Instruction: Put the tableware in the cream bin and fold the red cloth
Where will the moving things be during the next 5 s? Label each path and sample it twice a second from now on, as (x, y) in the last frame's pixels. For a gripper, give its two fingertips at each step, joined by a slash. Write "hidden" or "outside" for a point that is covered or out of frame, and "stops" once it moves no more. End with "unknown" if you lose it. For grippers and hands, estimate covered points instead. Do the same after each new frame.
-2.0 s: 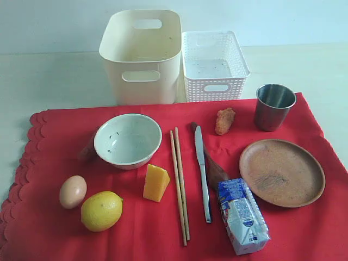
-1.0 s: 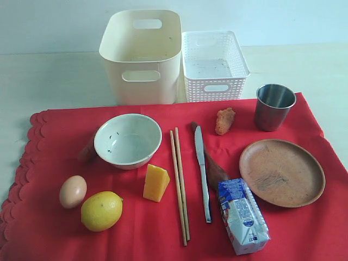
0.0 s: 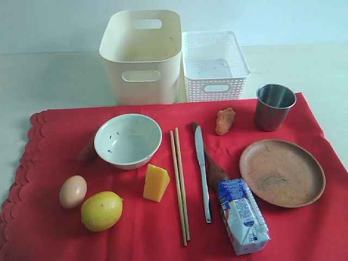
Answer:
robot's right gripper: outside outside outside outside outside (312, 79)/(312, 79) (281, 104)/(281, 104) (261, 105)/(276, 105) (219, 108)/(242, 104) (212, 118)/(236, 115) (211, 129)/(236, 128)

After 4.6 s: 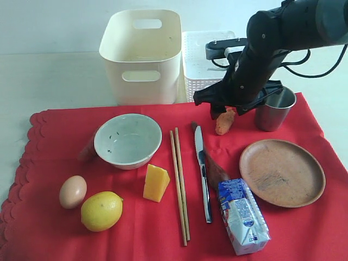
orange fried chicken piece: (225, 121) (226, 122) (226, 120) (225, 111) (222, 80) (216, 21) (213, 59) (211, 76) (209, 81) stops
steel cup: (274, 107) (278, 114) (280, 117) (272, 117) (262, 118) (258, 118) stops
robot's right gripper: (211, 120)/(235, 118) (212, 131)/(236, 129) (216, 131)/(231, 131) (215, 124)/(230, 124) (214, 101)/(230, 100) (205, 36)/(222, 34) (206, 71)/(220, 71) (204, 75)/(218, 75) (207, 76)/(228, 75) (216, 39)/(240, 37) (224, 20)/(252, 18)

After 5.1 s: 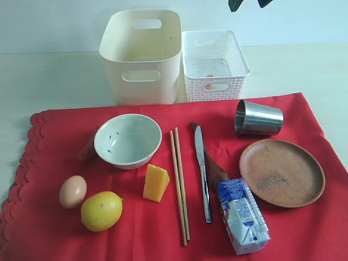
robot's right gripper: (227, 21)/(255, 18) (237, 39)/(267, 36) (264, 99)/(294, 94) (286, 160)/(317, 154) (290, 213)/(318, 206) (278, 203)/(307, 198) (271, 202)/(298, 197) (255, 230)/(282, 215) (229, 230)/(267, 213) (215, 233)/(253, 221) (220, 232)/(247, 226)

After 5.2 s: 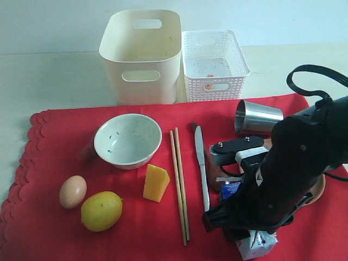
blue and white milk carton: (247, 220) (252, 202) (243, 141) (233, 73) (216, 35) (222, 42) (228, 51) (223, 66) (220, 70) stops
robot's right gripper: (222, 235)/(249, 228) (222, 220)/(251, 213) (212, 174)/(242, 168) (217, 106)/(249, 96) (190, 72)/(217, 58) (205, 55)/(230, 54) (208, 53)/(229, 54) (207, 74)/(227, 73) (206, 67)/(232, 65) (209, 46)/(238, 44) (203, 49)/(229, 52)

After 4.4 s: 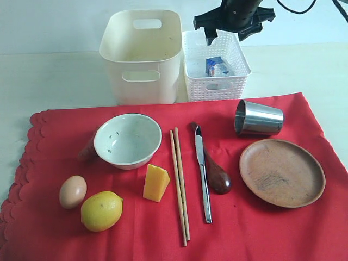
robot's right gripper: (207, 48)/(236, 46) (204, 50)/(231, 52) (200, 38)/(227, 40) (191, 15)/(218, 16) outside outside outside outside (108, 56)/(149, 43) (128, 155)/(160, 136) (136, 183)/(164, 164)

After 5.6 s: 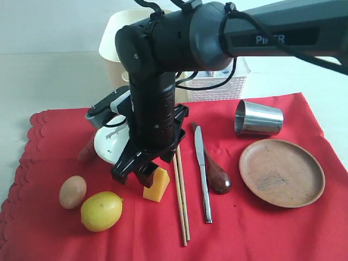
yellow cheese wedge: (156, 183) (156, 183) (156, 178) (154, 148) (158, 101) (170, 26) (194, 41) (209, 52) (209, 61) (207, 71) (206, 72)
robot's right gripper: (146, 190)/(166, 168) (150, 201)/(166, 178) (155, 204)/(168, 183) (152, 181)/(166, 160) (137, 136)/(157, 115) (159, 55)/(184, 42) (186, 51)/(208, 44) (204, 62)/(223, 58) (198, 73)/(216, 71) (197, 79)/(215, 77) (196, 81)/(221, 77)

